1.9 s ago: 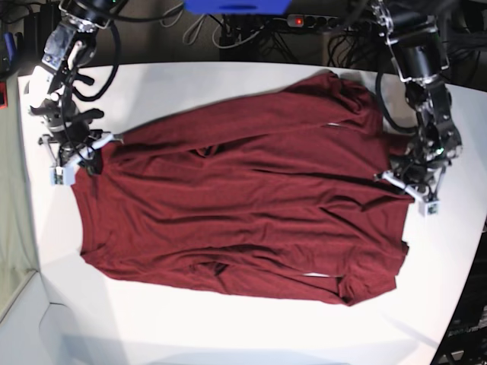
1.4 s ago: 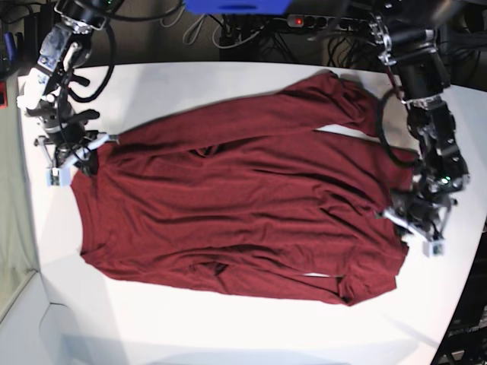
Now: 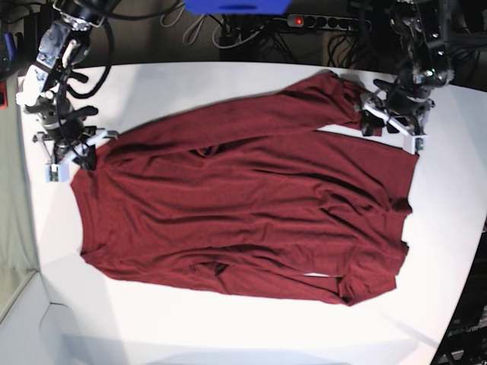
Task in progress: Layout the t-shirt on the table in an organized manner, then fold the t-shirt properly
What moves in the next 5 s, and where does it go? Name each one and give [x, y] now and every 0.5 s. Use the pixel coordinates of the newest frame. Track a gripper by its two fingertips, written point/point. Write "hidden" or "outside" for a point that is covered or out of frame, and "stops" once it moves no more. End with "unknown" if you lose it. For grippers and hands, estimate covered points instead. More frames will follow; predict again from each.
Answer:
dark red long-sleeved t-shirt: [255, 199] [256, 199] [256, 200] [257, 201] [257, 201] [257, 201] [257, 201] [257, 200] [257, 197] [257, 192] [254, 183]
robot's left gripper: [384, 129]/[362, 131] [377, 118]/[376, 118] [445, 133]/[443, 133] [476, 162]/[474, 163] [456, 135]/[454, 136] [459, 151]/[458, 151] [466, 141]/[453, 149] [404, 179]/[389, 186] [427, 158]/[413, 165] [427, 150]/[413, 157] [427, 144]/[413, 150]
robot's right gripper: [94, 170]/[93, 170] [94, 170]/[93, 170] [95, 170]/[94, 170] [96, 170]/[94, 170] [112, 166]/[111, 166] [127, 167]/[126, 167] [134, 167]/[133, 167] [154, 165]/[153, 165] [142, 161]/[141, 161] [133, 137]/[132, 137] [121, 122]/[120, 122]

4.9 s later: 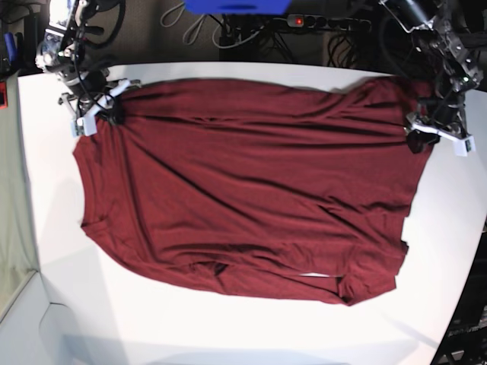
robot's left gripper: [427, 146]/[413, 152] [433, 147]/[418, 153] [444, 192]/[428, 198] [388, 243]/[372, 248] [391, 215]/[377, 221] [401, 204]/[387, 211] [405, 198]/[390, 203] [410, 274]/[394, 281] [365, 263]/[348, 266] [417, 244]/[401, 250] [440, 293]/[425, 303]
robot's right gripper: [122, 122]/[121, 122] [116, 124]/[115, 124] [113, 177]/[112, 177] [118, 241]/[117, 241] [125, 246]/[124, 246] [112, 241]/[111, 241] [92, 241]/[92, 240] [95, 252]/[94, 251] [95, 242]/[94, 242] [89, 236]/[88, 236] [72, 265]/[71, 265]

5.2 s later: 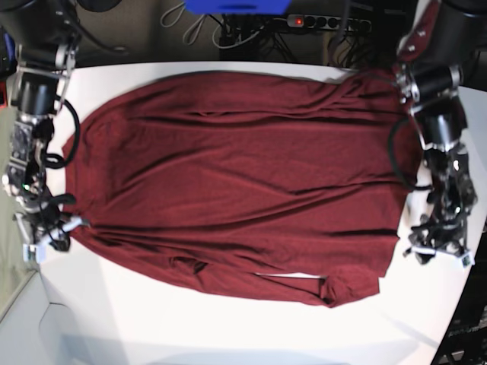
dark red long-sleeved t-shirt: [248, 180] [248, 180] [248, 180] [248, 180] [248, 180] [247, 180] [247, 183] [247, 183] [247, 183] [245, 188] [244, 193]
robot's left gripper: [434, 261]/[419, 270] [458, 167]/[432, 179] [453, 75]/[425, 82] [446, 91]/[419, 97] [428, 99]/[420, 100] [434, 111]/[432, 111] [451, 134]/[450, 134] [450, 130]/[448, 130] [449, 127]/[447, 127] [447, 137]/[445, 137] [461, 148]/[459, 148]
robot's right gripper: [68, 256]/[66, 256] [71, 200]/[54, 198] [86, 170]/[69, 169] [82, 162]/[66, 160] [76, 160]/[60, 157] [94, 151]/[77, 151] [133, 115]/[109, 115] [171, 98]/[148, 100] [166, 101]/[161, 101] [154, 108]/[153, 108] [146, 126]/[144, 126]

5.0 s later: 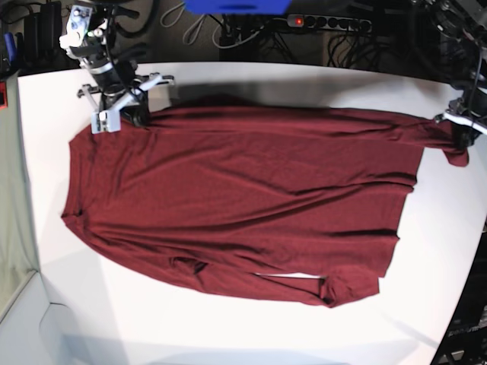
robot's left gripper: [461, 148]/[459, 148] [447, 146]/[446, 147] [430, 150]/[429, 150] [439, 135]/[420, 142] [439, 130]/[417, 138] [427, 129]/[416, 134] [422, 130]/[420, 131] [421, 131]/[419, 131] [426, 130]/[424, 131] [426, 130]/[424, 131] [432, 132]/[430, 133]
robot's right gripper: [146, 126]/[144, 126] [145, 141]/[143, 141] [142, 150]/[141, 150] [140, 152]/[138, 152] [141, 152]/[139, 152] [141, 151]/[140, 151] [146, 152]/[137, 152] [154, 143]/[132, 145] [192, 112]/[172, 114] [206, 119]/[186, 121] [193, 123]/[191, 123]

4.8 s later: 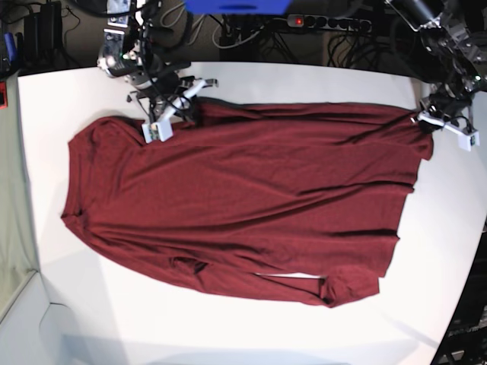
dark red long-sleeved t-shirt: [243, 192] [241, 205] [241, 210] [240, 216] stops
robot's left gripper: [426, 130]/[424, 131] [448, 155]/[446, 156] [453, 188]/[451, 189] [432, 206]/[430, 207] [416, 220]/[415, 220] [412, 225]/[410, 226] [420, 222]/[410, 226] [445, 208]/[425, 219] [442, 190]/[421, 199] stops
robot's right gripper: [199, 118]/[194, 119] [184, 143]/[183, 143] [178, 167]/[177, 167] [176, 180]/[174, 180] [172, 190]/[171, 190] [172, 194]/[171, 194] [165, 197]/[149, 200] [137, 168]/[118, 172] [134, 152]/[117, 155] [126, 152]/[125, 152] [111, 177]/[109, 177]

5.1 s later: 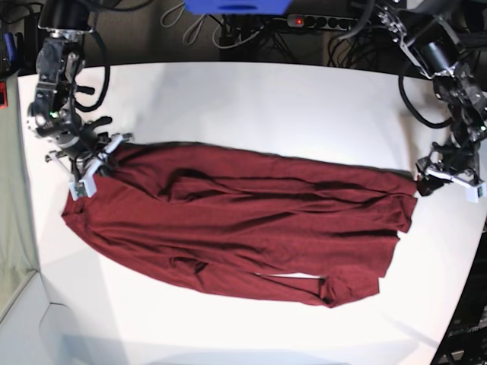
dark red long-sleeved t-shirt: [241, 217] [241, 217] [241, 217] [241, 217] [241, 217] [241, 217] [242, 214] [246, 200] [250, 185] [254, 174] [256, 170]
robot's left gripper: [443, 186]/[422, 196] [446, 187]/[417, 201] [429, 179]/[398, 194] [416, 194]/[386, 209] [415, 197]/[387, 213] [394, 202]/[390, 204] [404, 197]/[402, 198] [415, 177]/[413, 178] [423, 144]/[420, 144] [433, 126]/[430, 127] [439, 123]/[436, 124]
robot's right gripper: [111, 174]/[110, 174] [117, 170]/[97, 174] [119, 165]/[99, 169] [119, 165]/[99, 169] [105, 155]/[85, 158] [106, 144]/[86, 147] [104, 146]/[87, 148] [95, 132]/[90, 132] [93, 106]/[88, 107] [98, 90]/[94, 91] [99, 90]/[94, 92]

